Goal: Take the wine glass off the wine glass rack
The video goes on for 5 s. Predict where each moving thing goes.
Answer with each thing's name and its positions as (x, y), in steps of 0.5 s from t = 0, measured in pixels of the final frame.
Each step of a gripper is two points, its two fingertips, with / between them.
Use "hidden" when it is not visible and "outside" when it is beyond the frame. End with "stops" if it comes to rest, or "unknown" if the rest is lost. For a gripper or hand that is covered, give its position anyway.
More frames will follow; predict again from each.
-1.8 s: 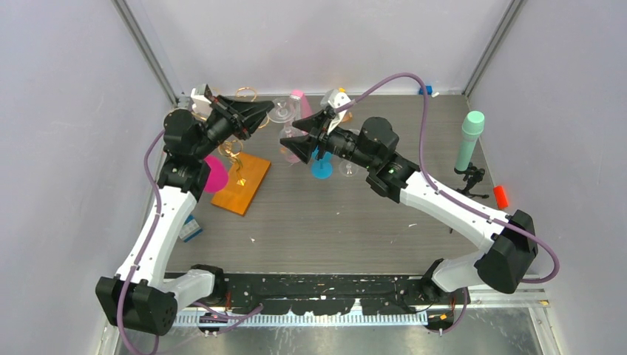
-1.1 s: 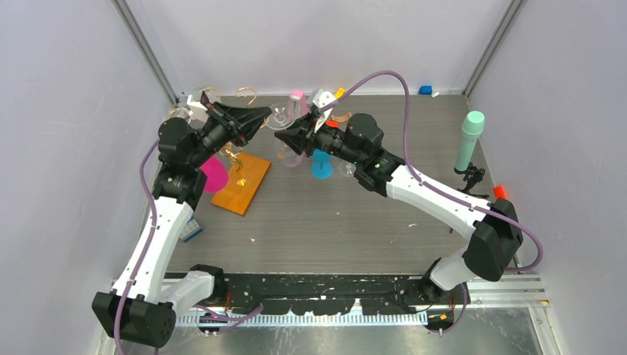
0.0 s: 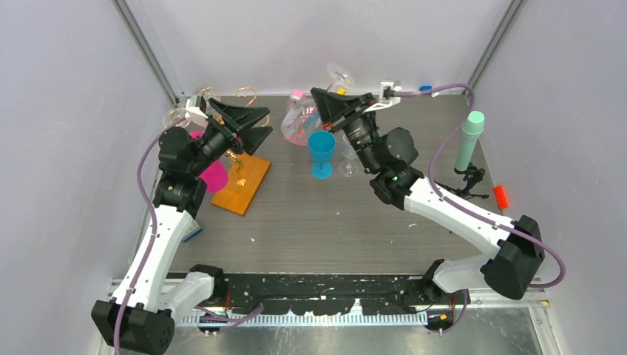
clear round-bowl wine glass: (312, 108) (318, 104) (314, 107) (315, 108) (315, 105) (319, 106) (350, 125) (369, 153) (367, 166) stops
robot's left gripper: (271, 127)/(267, 109) (279, 130)/(276, 115) (288, 121)/(284, 112) (290, 116)/(290, 114) (291, 113)/(291, 112) (295, 108)/(295, 108) (342, 129)/(342, 129) (375, 160)/(376, 160) (373, 177)/(373, 178) (371, 172)/(373, 172) (371, 167)/(377, 169)
robot's right gripper: (314, 89)/(316, 89) (331, 81)/(332, 82) (321, 90)/(322, 91) (323, 90)/(323, 92) (323, 93)/(323, 98) (344, 109)/(349, 116) (405, 130)/(417, 134) (429, 146)/(443, 152) (438, 160)/(451, 166) (435, 164)/(447, 170) (429, 165)/(442, 170)

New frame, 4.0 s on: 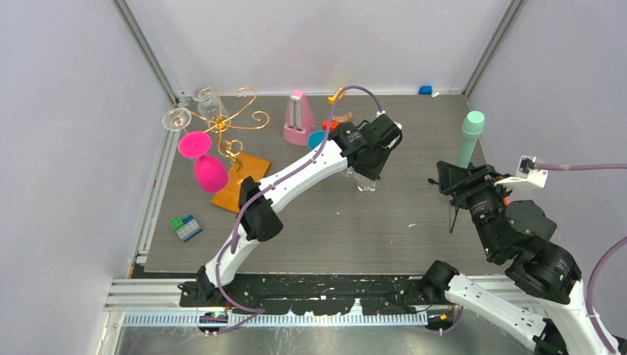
clear round-bowl wine glass: (366, 167) (366, 166) (366, 165) (364, 163) (364, 162) (365, 161) (365, 162) (365, 162) (365, 163) (369, 161) (376, 156)
robot's left gripper: (373, 177)/(373, 177) (371, 172)/(373, 172) (371, 167)/(377, 169) (374, 160)/(383, 164) (371, 153)/(382, 156) (366, 150)/(377, 152) (371, 141)/(386, 143) (325, 123)/(356, 132) (253, 125)/(290, 132) (246, 131)/(283, 138) (244, 130)/(281, 138)
robot's right gripper: (438, 160)/(451, 166) (435, 164)/(447, 169) (429, 165)/(442, 170) (425, 166)/(438, 170) (424, 166)/(437, 171) (407, 167)/(422, 172) (403, 167)/(420, 172) (379, 152)/(399, 155) (360, 143)/(371, 144) (358, 150)/(365, 149) (370, 145)/(370, 145)

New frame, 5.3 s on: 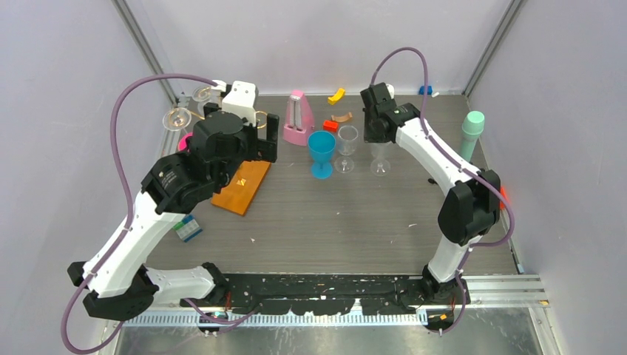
clear champagne flute: (187, 146) (187, 146) (187, 146) (187, 146) (186, 146) (185, 146) (182, 146) (179, 136) (178, 133) (185, 129) (181, 133)
robot's left gripper: (237, 127)/(275, 134) (213, 120)/(254, 124) (189, 109)/(225, 102) (151, 123)/(177, 104) (164, 132)/(179, 114) (167, 127)/(174, 115) (167, 119)/(167, 117) (164, 110)/(164, 109) (162, 105)/(162, 104) (167, 96)/(168, 95) (170, 107)/(170, 106)
robot's right gripper: (373, 139)/(373, 139) (367, 136)/(374, 136) (366, 117)/(378, 119) (371, 121)/(383, 124) (371, 137)/(382, 139) stops

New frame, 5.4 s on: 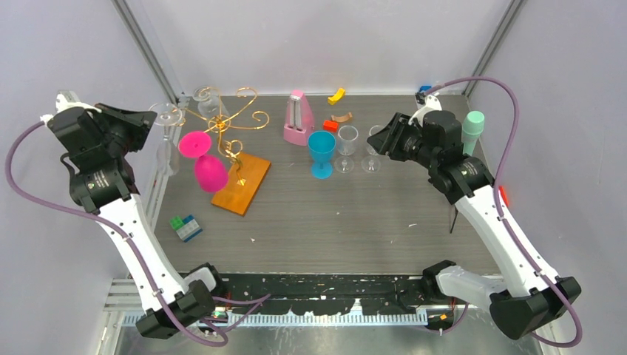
clear champagne flute: (168, 142) (144, 114) (150, 71) (205, 79) (274, 103) (337, 127) (340, 138) (339, 143) (340, 134) (354, 115) (360, 105)
robot's left gripper: (152, 114)/(152, 113) (128, 89)/(128, 88) (125, 43)/(125, 42) (148, 14)/(147, 13) (257, 35)/(257, 35) (320, 89)/(320, 88) (327, 105)/(327, 104) (327, 108)/(327, 107) (322, 119)/(322, 101) (317, 134)/(320, 116) (325, 131)/(324, 119)
robot's right gripper: (370, 139)/(380, 142) (371, 139)/(381, 141) (371, 139)/(381, 142) (370, 138)/(380, 141) (363, 128)/(373, 129) (355, 119)/(366, 106) (336, 137)/(345, 120) (327, 135)/(328, 132) (332, 120)/(333, 118) (372, 82)/(374, 83) (369, 86)/(369, 87)

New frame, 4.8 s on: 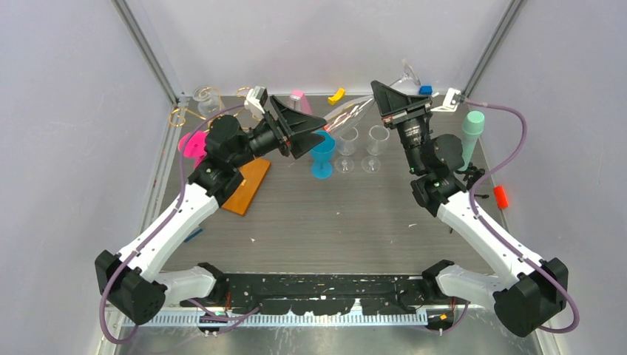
clear champagne flute: (362, 105) (358, 105) (356, 105) (343, 101) (336, 106) (347, 130) (358, 154) (365, 169) (368, 172) (371, 177) (372, 180)
robot's left gripper: (323, 136)/(325, 120) (326, 121)/(324, 111) (326, 111)/(326, 110) (318, 106)/(319, 105) (307, 119)/(308, 119) (314, 163)/(316, 164) (351, 168)/(353, 169) (362, 175)/(364, 176) (365, 176)/(370, 178) (372, 171)/(381, 175) (366, 146)/(381, 154)
robot's right gripper: (374, 83)/(375, 84) (365, 84)/(365, 86) (363, 85)/(363, 86) (360, 89)/(361, 96) (366, 115)/(373, 116) (387, 124)/(401, 125) (403, 141)/(419, 144) (430, 153)/(446, 154) (429, 155)/(444, 156) (428, 155)/(443, 156) (420, 155)/(436, 157)

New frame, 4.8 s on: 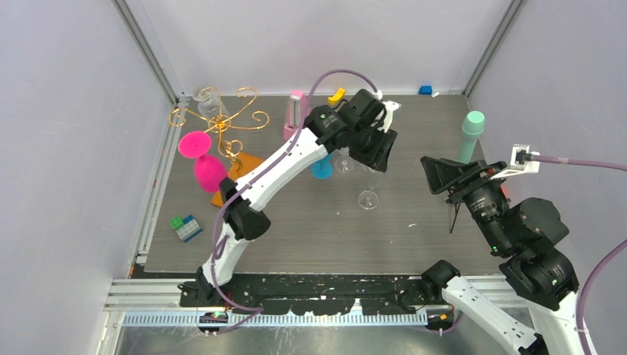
robot's left gripper: (374, 164)/(386, 170) (327, 129)/(354, 143) (185, 107)/(225, 103) (153, 128)/(177, 111) (170, 137)/(180, 125) (174, 143)/(183, 130) (180, 139)/(187, 128) (177, 140)/(185, 128) (169, 145)/(179, 132) (167, 156)/(181, 139) (178, 158)/(184, 148)
robot's right gripper: (423, 155)/(438, 156) (412, 154)/(428, 156) (388, 152)/(404, 155) (381, 152)/(397, 155) (378, 152)/(394, 154) stops

